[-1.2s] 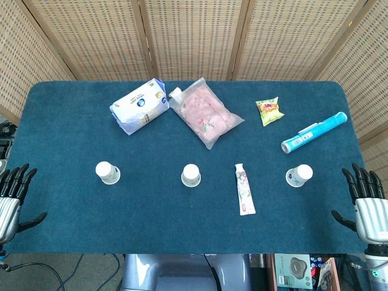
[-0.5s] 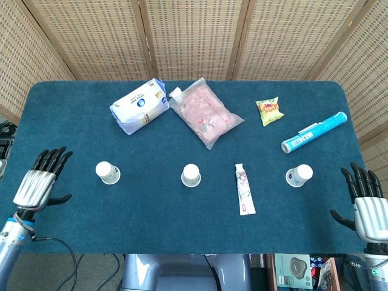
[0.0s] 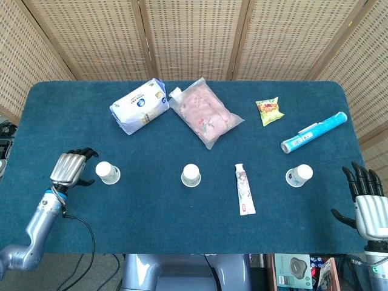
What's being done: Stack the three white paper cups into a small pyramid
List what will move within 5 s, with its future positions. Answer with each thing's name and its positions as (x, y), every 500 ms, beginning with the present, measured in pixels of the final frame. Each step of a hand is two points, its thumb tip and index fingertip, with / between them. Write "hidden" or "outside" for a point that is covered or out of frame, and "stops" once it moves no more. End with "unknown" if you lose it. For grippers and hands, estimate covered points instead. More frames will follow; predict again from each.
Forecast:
white paper cup: (108, 173) (109, 173) (121, 172) (148, 175) (165, 177) (171, 175) stops
left robot hand: (95, 181)/(98, 156) (103, 181)/(106, 161) (116, 179)/(119, 160) (142, 182)/(147, 163) (161, 183)/(166, 165) (168, 183)/(173, 164) (167, 185)/(175, 156) (156, 186)/(164, 144) (89, 176)/(84, 131) (51, 189)/(33, 142) (52, 189)/(36, 142)
right robot hand: (332, 209)/(343, 167) (332, 209)/(344, 166) (332, 209)/(343, 167) (333, 210)/(344, 167) (334, 209)/(348, 166) (336, 208)/(351, 166) (336, 209)/(351, 166) (333, 209)/(346, 166) (318, 206)/(322, 162) (296, 186)/(290, 144) (296, 184)/(291, 150)

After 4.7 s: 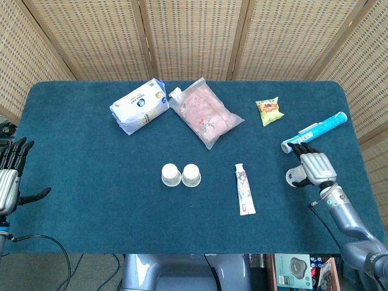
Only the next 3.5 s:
white paper cup: (299, 176) (299, 176) (295, 173) (262, 164) (210, 159) (192, 167) (184, 170) (183, 171)
left robot hand: (51, 189)/(34, 142) (52, 190)/(37, 143) (58, 192)/(46, 146) (58, 193)/(47, 147) (55, 191)/(43, 145) stops
right robot hand: (293, 184)/(288, 144) (298, 185)/(293, 155) (296, 180)/(294, 161) (264, 172)/(259, 155) (213, 167)/(204, 149) (194, 176)/(182, 155) (186, 178)/(173, 156) (186, 178)/(171, 153)

